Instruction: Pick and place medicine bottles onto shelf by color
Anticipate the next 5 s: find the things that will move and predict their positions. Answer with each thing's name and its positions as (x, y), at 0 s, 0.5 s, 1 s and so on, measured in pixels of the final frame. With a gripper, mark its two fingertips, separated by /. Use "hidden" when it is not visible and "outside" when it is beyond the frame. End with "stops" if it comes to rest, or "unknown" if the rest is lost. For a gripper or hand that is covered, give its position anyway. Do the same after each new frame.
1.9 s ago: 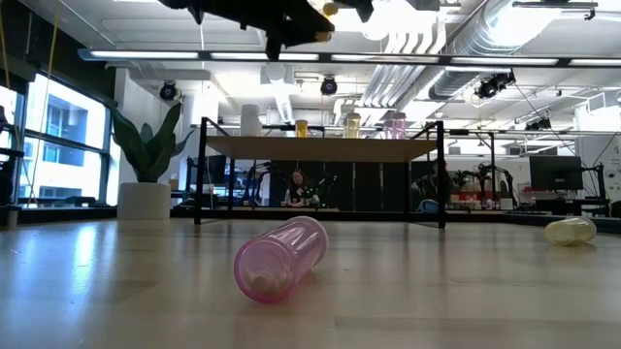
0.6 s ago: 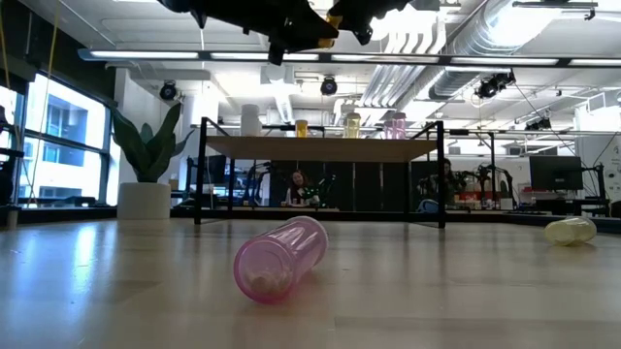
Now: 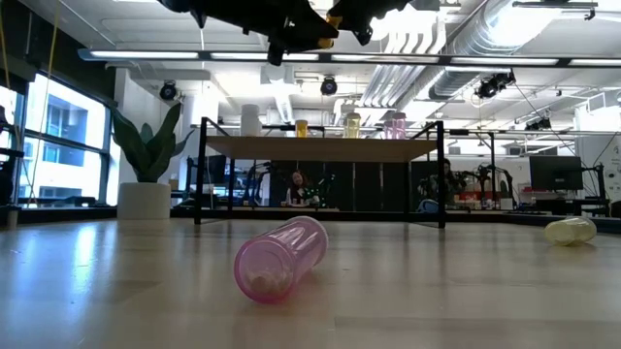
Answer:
orange pill bottle: (330, 30) (320, 47) (310, 65) (302, 99) (301, 121) (303, 126) stops
robot's left gripper: (333, 43)/(337, 35) (314, 53)/(324, 39) (276, 40)/(288, 28) (255, 31)/(267, 21) (253, 38)/(265, 28) (253, 38)/(265, 29) (253, 38)/(265, 29) (252, 41)/(263, 33) (251, 44)/(262, 36) (247, 52)/(257, 43) (205, 53)/(206, 35)
robot's right gripper: (331, 15)/(329, 25) (330, 24)/(329, 32) (311, 39)/(313, 45) (298, 89)/(300, 95) (299, 118)/(302, 121) (299, 118)/(301, 121) (298, 117)/(302, 121) (295, 114)/(299, 118) (299, 98)/(302, 102) (318, 60)/(322, 68) (318, 20)/(322, 33)

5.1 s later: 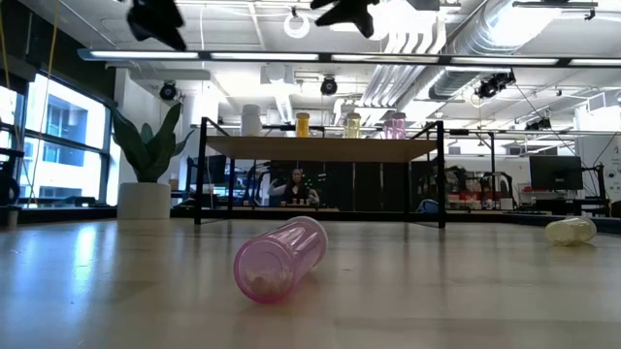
pink pill bottle: (280, 260) (280, 260) (280, 260) (280, 260) (280, 260) (280, 260) (280, 260) (286, 259) (295, 258) (312, 258) (294, 218)
robot's left gripper: (187, 51)/(185, 29) (126, 7)/outside outside outside outside outside outside outside outside outside outside
robot's right gripper: (313, 10)/(317, 24) outside outside outside/(373, 10) (336, 6)/(369, 40) outside/(323, 40) (251, 86)/(341, 128) (235, 175)/(321, 213) (271, 224)/(358, 255) (296, 261)/(367, 283) (278, 243)/(316, 257)

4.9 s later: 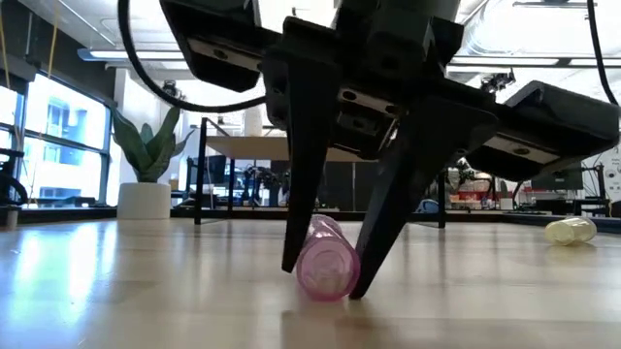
pink pill bottle: (327, 260) (161, 51) hidden hidden hidden hidden hidden hidden hidden hidden hidden
robot's right gripper: (303, 262)/(342, 276) (154, 52)/(178, 72) outside outside outside outside outside outside outside outside outside

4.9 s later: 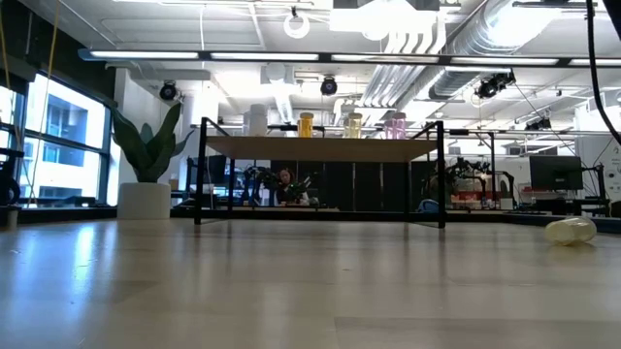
pink pill bottle: hidden hidden hidden hidden hidden hidden (322, 3) hidden (412, 42) (409, 69) (404, 109)
robot's right gripper: outside outside outside outside outside outside outside outside (396, 17)/(400, 21) (405, 58)/(410, 63) (397, 95)/(402, 100)

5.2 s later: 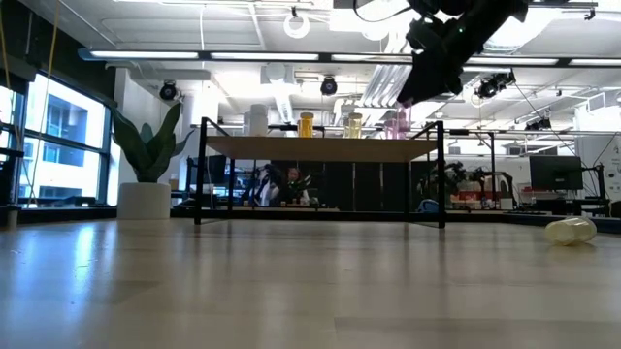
robot's left gripper: outside outside outside outside outside (231, 8)/(240, 1) (223, 27)/(229, 23) (214, 36)/(214, 21) (149, 36)/outside (6, 11)/outside outside
robot's right gripper: (398, 102)/(403, 107) (398, 113)/(402, 116) (397, 113)/(402, 116) (397, 113)/(403, 117) (396, 101)/(403, 106) (397, 78)/(406, 86) (413, 67)/(427, 80) (449, 94)/(466, 103) (450, 97)/(465, 106) (450, 97)/(463, 106) (442, 94)/(454, 104)

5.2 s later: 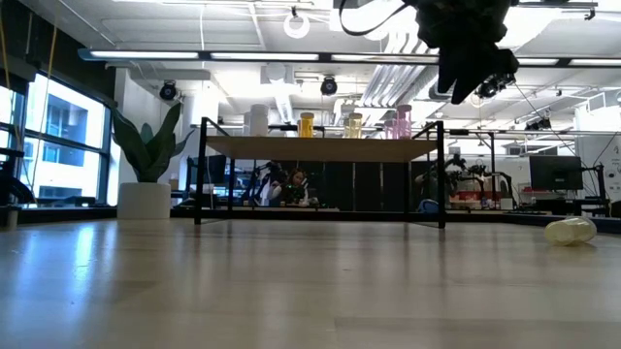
orange pill bottle: hidden hidden hidden hidden hidden hidden hidden (78, 89) (201, 78) (245, 62) (271, 54)
robot's left gripper: outside outside outside outside outside outside outside (11, 96)/outside (199, 82)/(196, 71) (245, 60)/(246, 53) (263, 46)/(266, 41)

